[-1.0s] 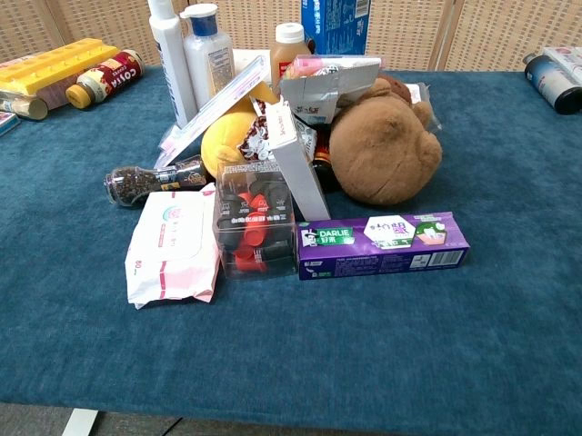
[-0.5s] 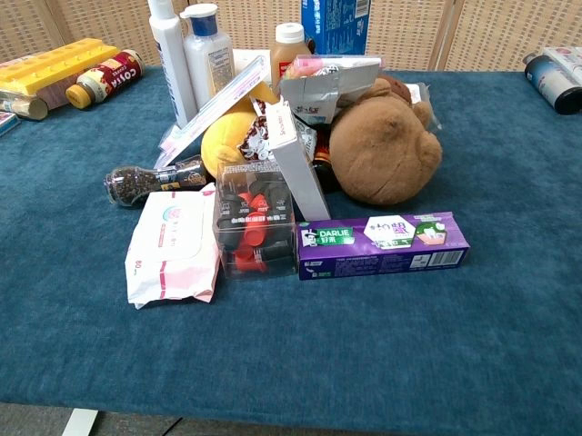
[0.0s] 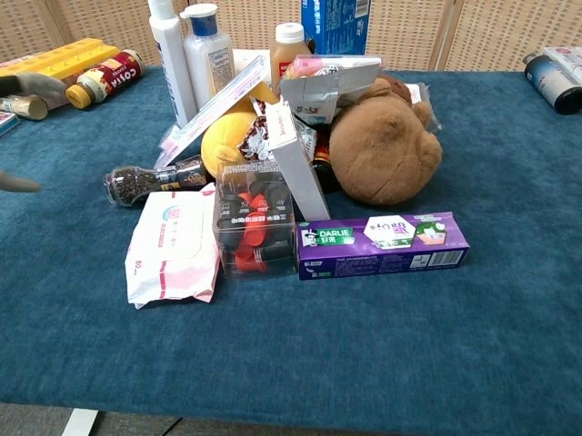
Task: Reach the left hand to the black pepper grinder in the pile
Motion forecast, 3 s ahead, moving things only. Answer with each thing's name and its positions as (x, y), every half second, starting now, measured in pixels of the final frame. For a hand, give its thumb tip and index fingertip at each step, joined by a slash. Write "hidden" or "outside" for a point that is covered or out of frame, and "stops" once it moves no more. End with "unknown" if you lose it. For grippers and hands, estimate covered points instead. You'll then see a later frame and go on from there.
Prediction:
black pepper grinder: (156, 181) (156, 181) (158, 181) (157, 180) (141, 151) (121, 104) (114, 81)
toothbrush blister pack: (211, 112) (211, 112) (211, 112) (210, 112) (202, 115) (196, 119) (196, 120)
left robot hand: (40, 187)/(67, 94) (116, 205)/(137, 121) (138, 214)/(158, 138) (144, 213)/(151, 157) (134, 188)/(131, 139) (115, 148)/(109, 95) (108, 128)/(100, 73)

